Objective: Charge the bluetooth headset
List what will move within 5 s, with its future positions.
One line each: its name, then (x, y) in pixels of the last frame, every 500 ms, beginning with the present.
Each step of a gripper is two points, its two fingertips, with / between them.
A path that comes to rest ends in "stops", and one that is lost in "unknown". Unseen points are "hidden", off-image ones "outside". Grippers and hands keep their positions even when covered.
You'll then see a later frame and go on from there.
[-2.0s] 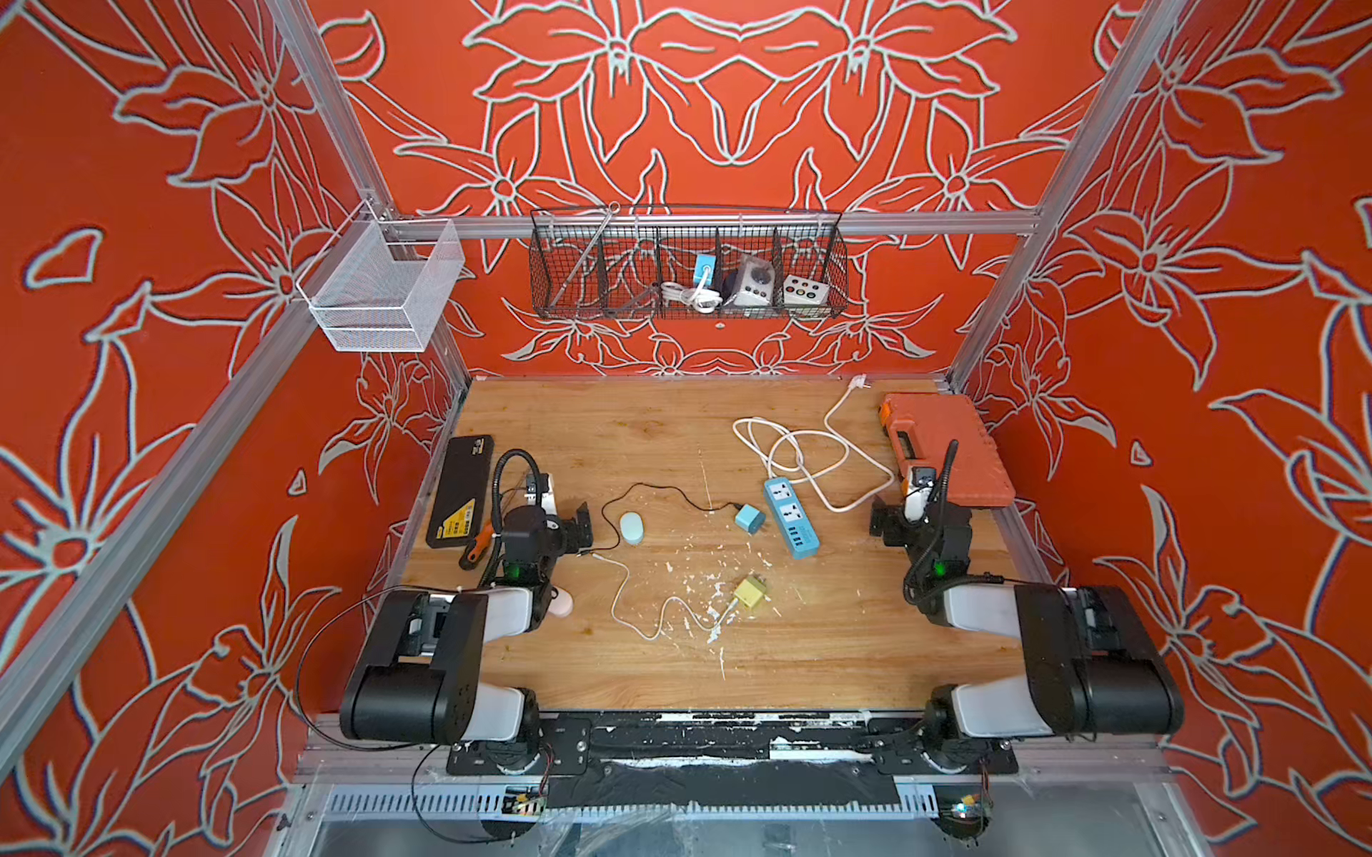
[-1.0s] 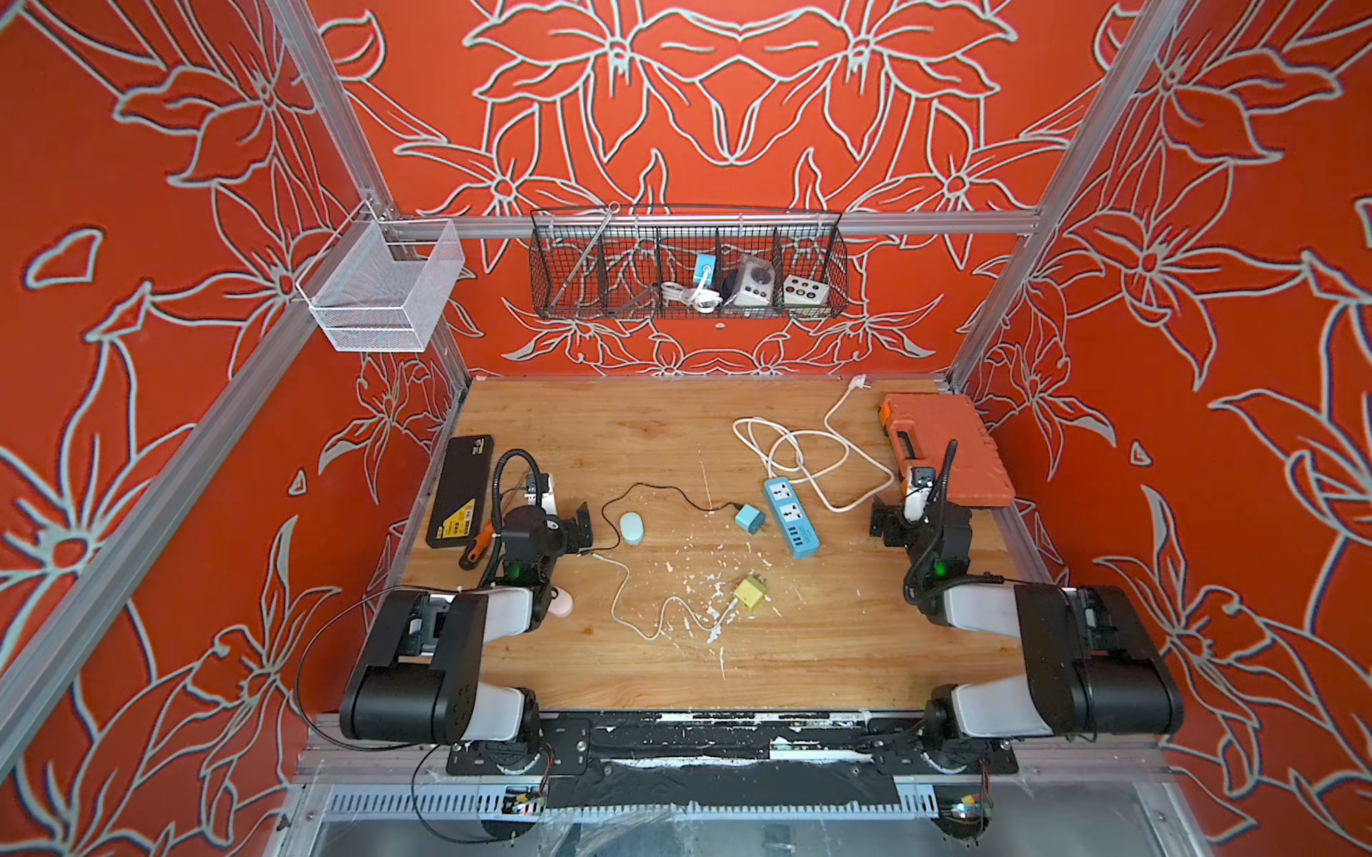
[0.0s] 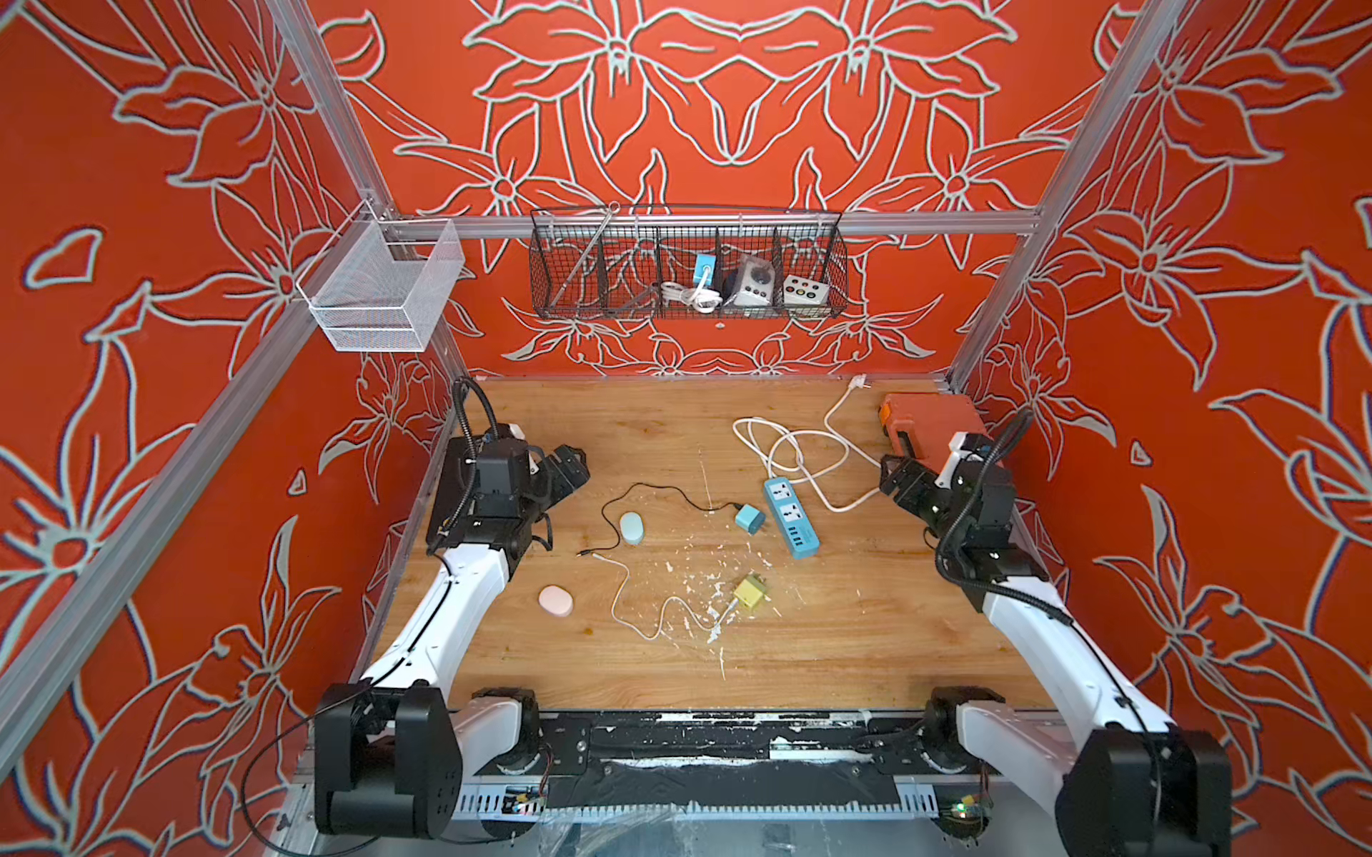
left gripper: (587, 471)/(572, 448) (630, 503)/(609, 484) (649, 527)/(623, 505) (652, 534)/(622, 511) (654, 536)/(622, 512) (654, 536)/(622, 512) (655, 536)/(622, 513) (657, 538)/(624, 515) (659, 541)/(627, 517) stops
right gripper: (879, 484)/(888, 456) (827, 499)/(845, 480) (771, 517)/(778, 497) (748, 533)/(737, 509) (746, 533)/(731, 509) (741, 539)/(726, 514) (737, 546)/(722, 524) (736, 544)/(721, 522) (734, 544)/(719, 523) stops

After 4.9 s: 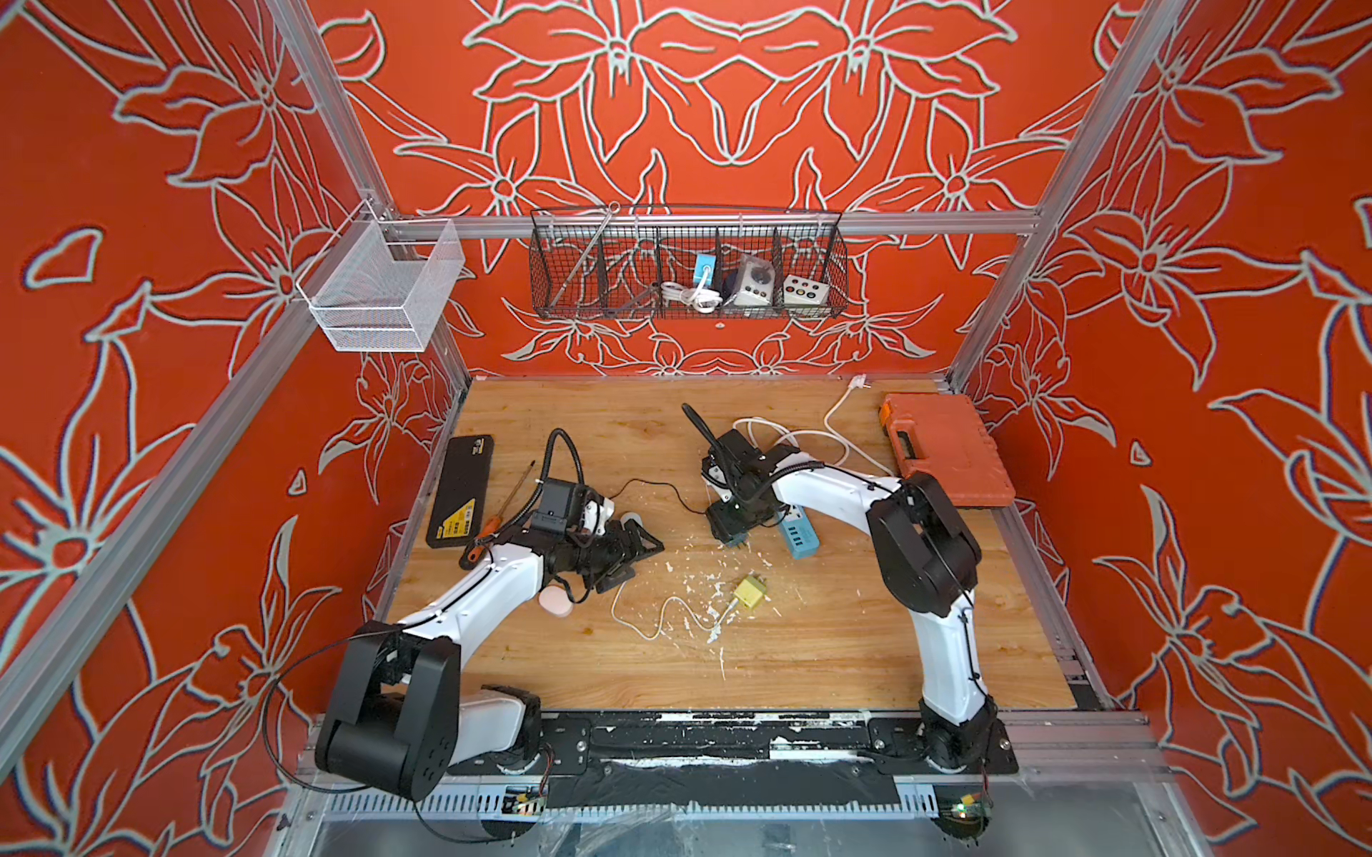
blue charger plug: (733, 536) (733, 535) (728, 533) (715, 528) (700, 524) (695, 518) (693, 516) (689, 518) (688, 522) (697, 517) (711, 522)
black charging cable: (643, 501) (643, 501) (641, 501) (643, 498) (648, 495) (651, 493) (652, 493) (653, 493) (661, 495) (675, 495) (693, 500)
left gripper: (665, 546)/(635, 523) (666, 547)/(636, 524) (676, 550)/(647, 528) (688, 545)/(665, 533) (706, 542)/(688, 530) (708, 532)/(689, 521) (705, 526)/(687, 517) (699, 529)/(682, 521) (698, 537)/(681, 530) (706, 534)/(687, 526) (718, 537)/(702, 527)
right gripper: (725, 542)/(710, 521) (722, 539)/(709, 520) (719, 537)/(706, 518) (711, 530)/(698, 515) (699, 526)/(685, 511) (695, 521)/(682, 506) (693, 521)/(679, 506) (694, 523)/(681, 507) (719, 516)/(712, 504) (732, 529)/(729, 520) (728, 523)/(726, 512)

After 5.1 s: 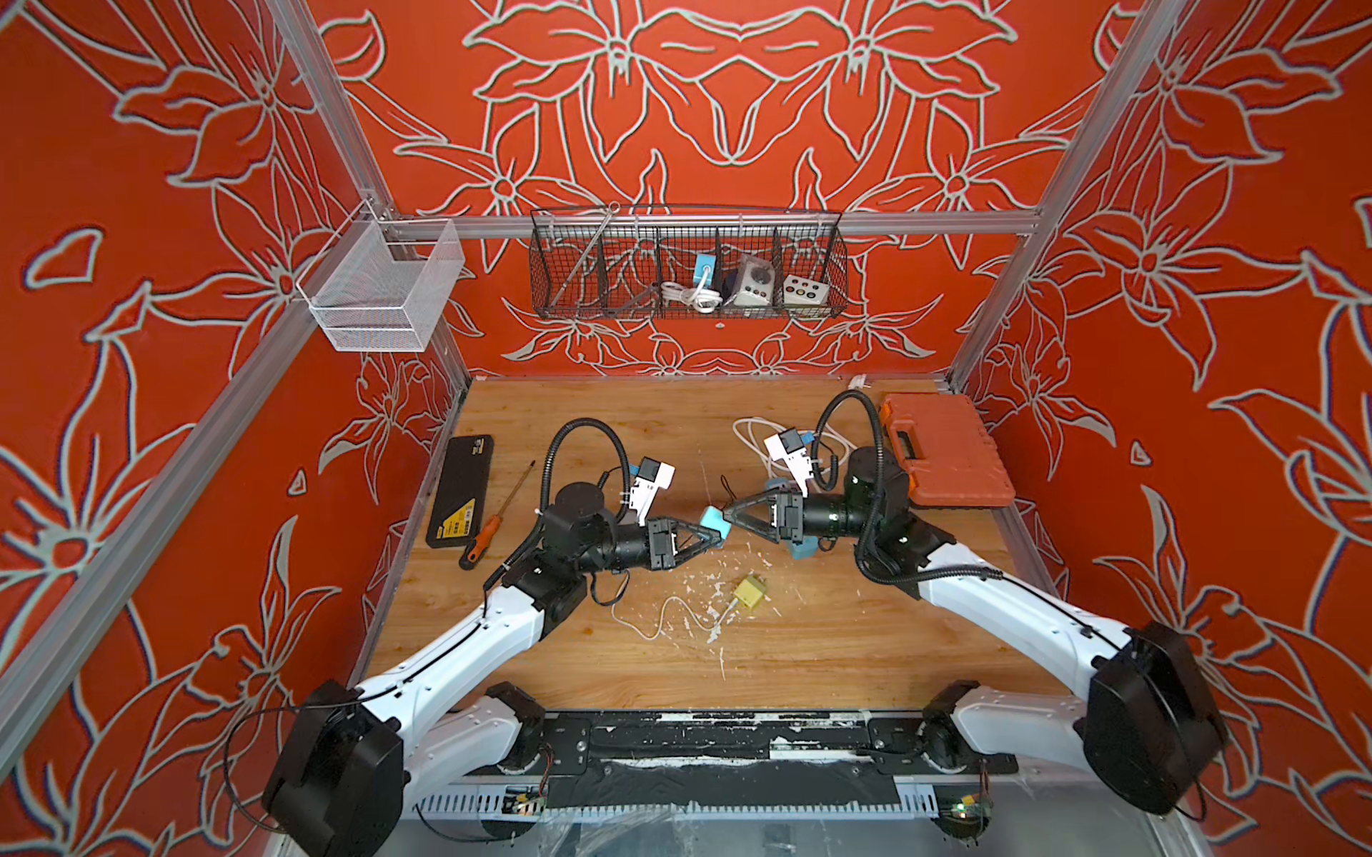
blue charger plug: (714, 523) (718, 525) (720, 527) (717, 526) (713, 511) (710, 495) (712, 482) (721, 484) (748, 499) (782, 512) (800, 513)
black charging cable: (697, 501) (707, 503) (712, 503) (715, 502) (730, 492) (739, 483) (738, 473) (726, 471) (704, 469) stops
left gripper: (720, 538)/(705, 527) (725, 540)/(707, 529) (725, 544)/(710, 529) (714, 544)/(702, 531) (700, 552)/(693, 541) (718, 546)/(719, 530) (752, 529)/(756, 505) (747, 523)/(744, 496) (700, 517)/(699, 478) (684, 506)/(685, 462) (687, 509)/(692, 469)
right gripper: (727, 521)/(725, 510) (720, 527)/(718, 514) (720, 527)/(720, 514) (717, 522)/(717, 511) (716, 505)/(716, 493) (716, 490)/(716, 477) (720, 477)/(722, 463) (726, 477)/(728, 464) (753, 493)/(753, 482) (779, 511)/(776, 498) (799, 518)/(792, 501)

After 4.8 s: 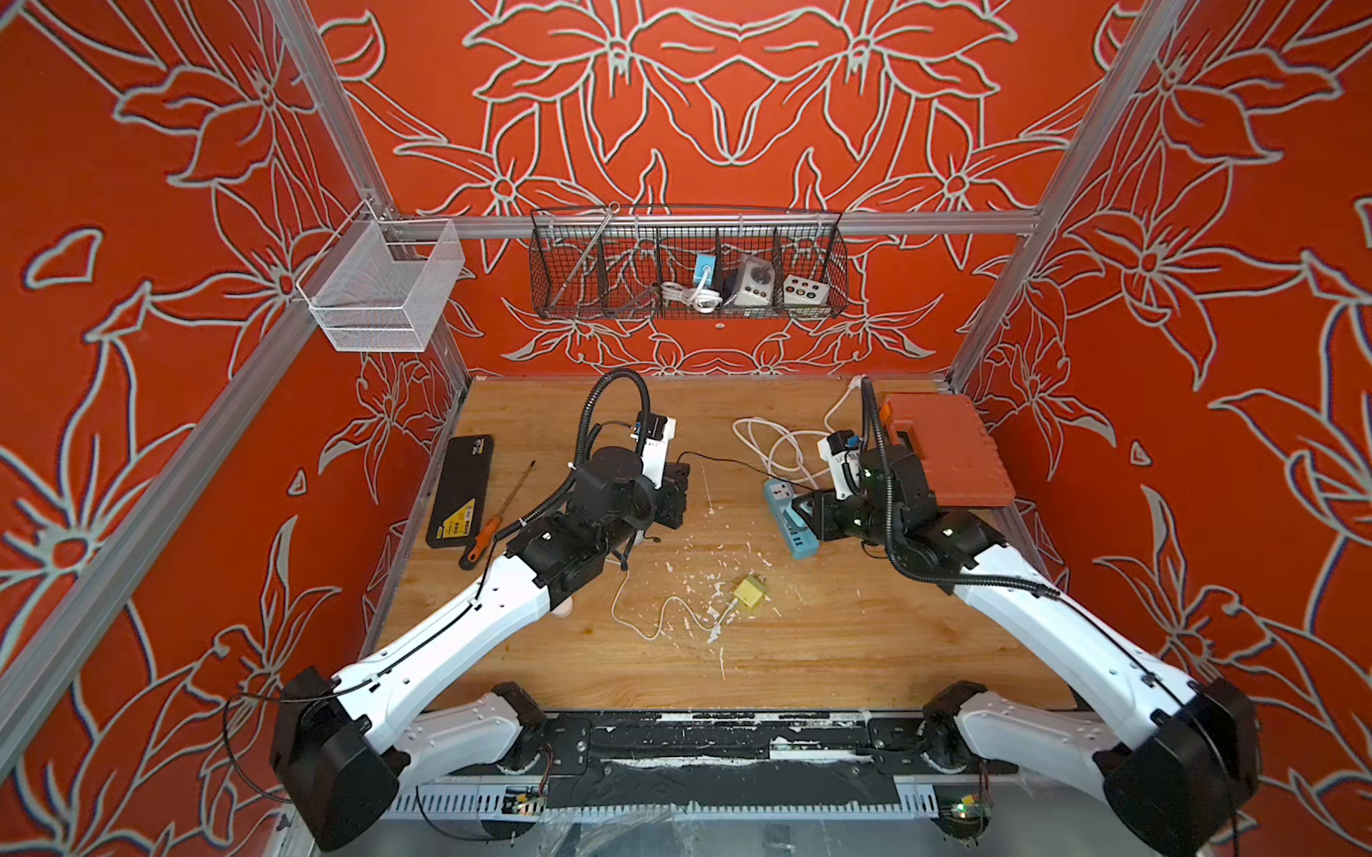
blue charger plug: (800, 514) (801, 510) (802, 508) hidden hidden hidden hidden hidden hidden (774, 488) (775, 490)
right gripper: (798, 516)/(791, 501) (800, 520)/(794, 500) (800, 520)/(793, 497) (794, 514)/(787, 492) (789, 508)/(781, 486) (787, 507)/(778, 485) (787, 509)/(778, 488) (787, 512)/(778, 491) (783, 512)/(774, 490) stops

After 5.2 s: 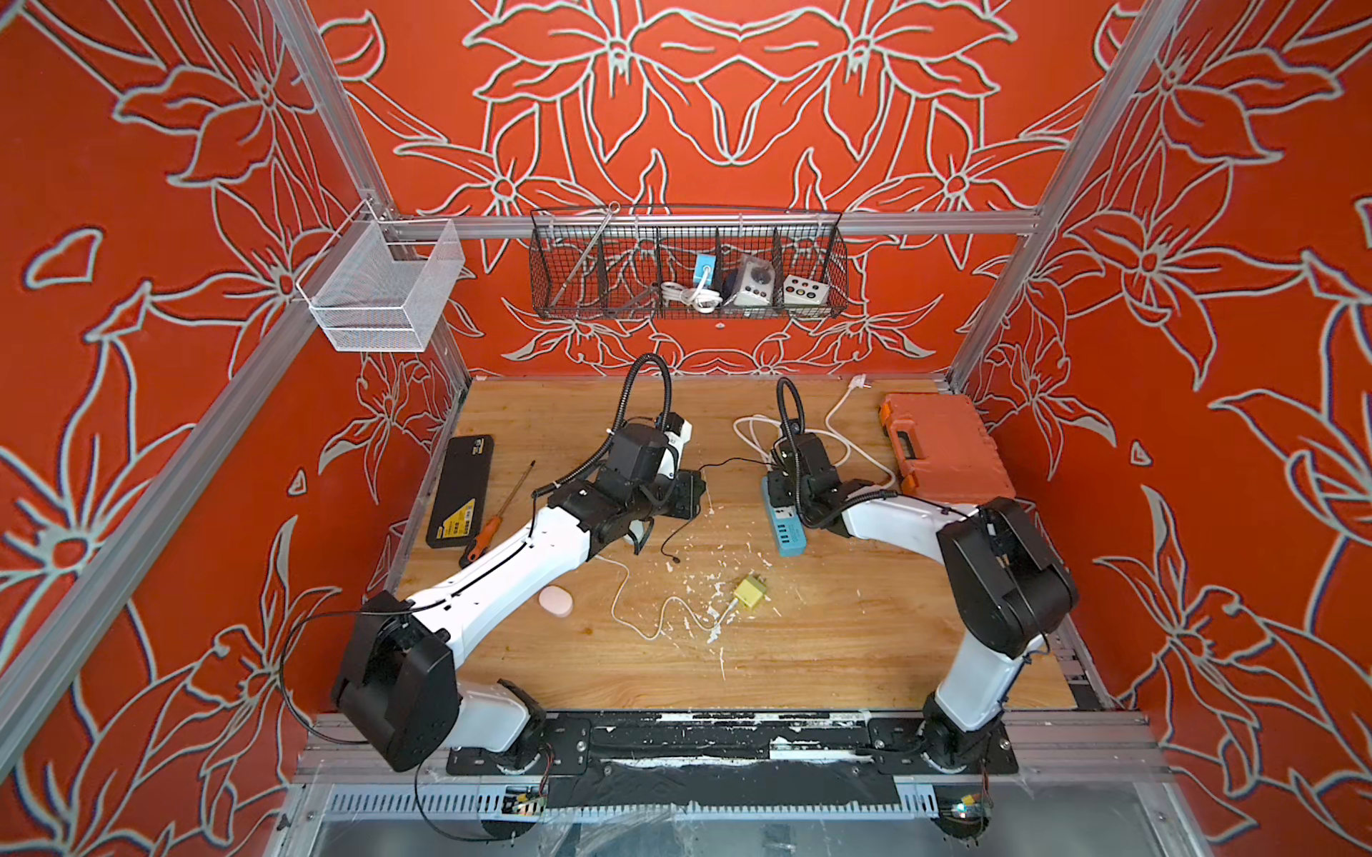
left gripper: (699, 503)/(703, 476) (704, 504)/(706, 482) (709, 505)/(708, 489) (709, 506)/(707, 494) (704, 508)/(700, 496) (692, 521)/(688, 503) (692, 532)/(692, 512) (702, 527)/(702, 513) (704, 515)/(704, 502) (705, 499)/(705, 484) (706, 499)/(706, 484)
right gripper: (778, 506)/(770, 484) (790, 520)/(779, 496) (801, 534)/(788, 507) (799, 551)/(782, 522) (777, 572)/(755, 543) (759, 589)/(733, 559) (764, 593)/(740, 562) (765, 593)/(740, 563) (767, 593)/(741, 563) (760, 591)/(734, 560) (736, 586)/(712, 560)

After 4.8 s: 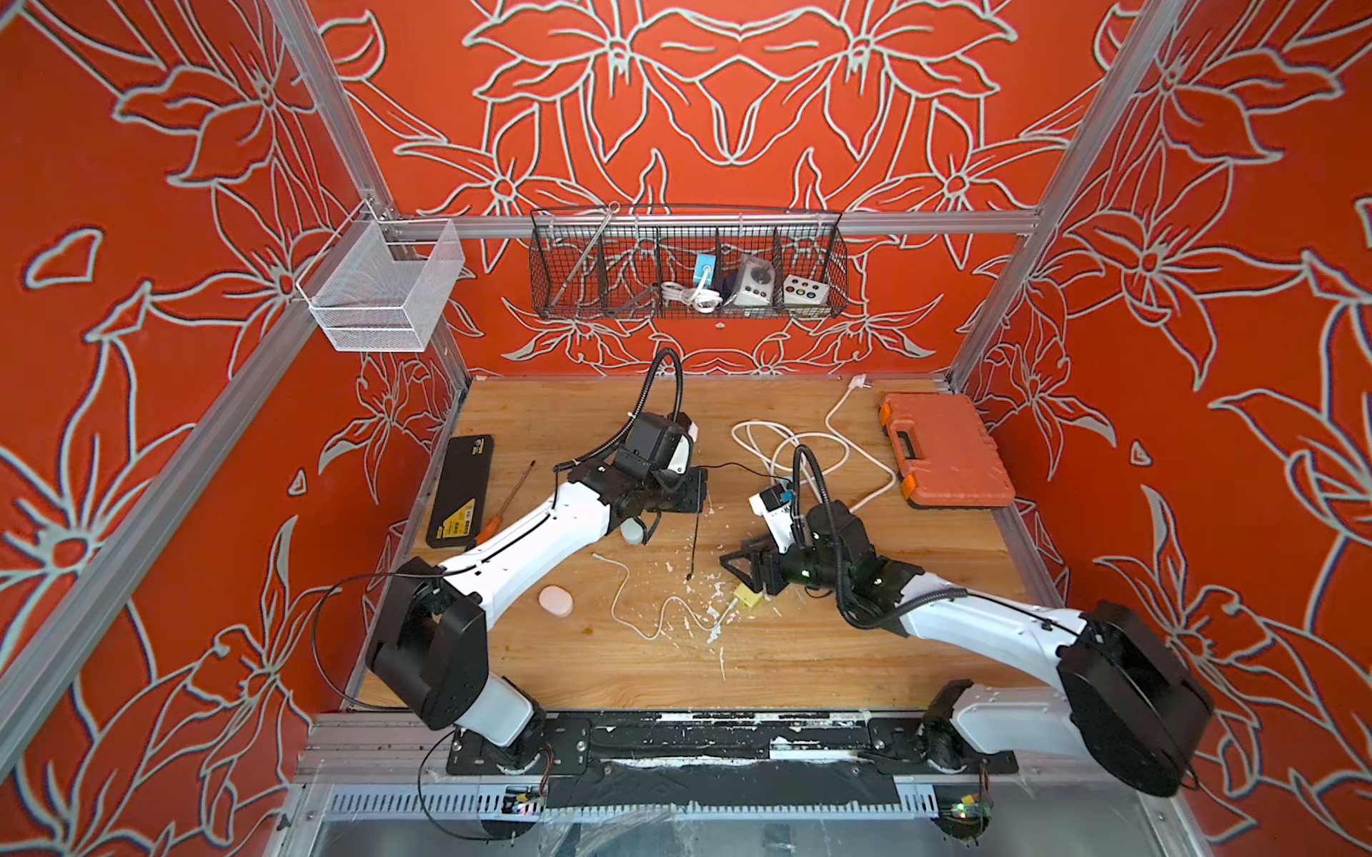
left gripper: (705, 499)/(705, 484) (708, 499)/(708, 484) (711, 496)/(710, 482) (705, 486)/(699, 473) (652, 551)/(669, 518) (670, 561)/(686, 525) (683, 561)/(699, 523) (687, 542)/(699, 514) (690, 528)/(694, 514) stops
right gripper: (746, 587)/(720, 559) (720, 583)/(700, 560) (701, 577)/(688, 561) (695, 566)/(690, 557) (705, 514)/(703, 506) (699, 501)/(696, 492) (695, 491)/(692, 483) stops

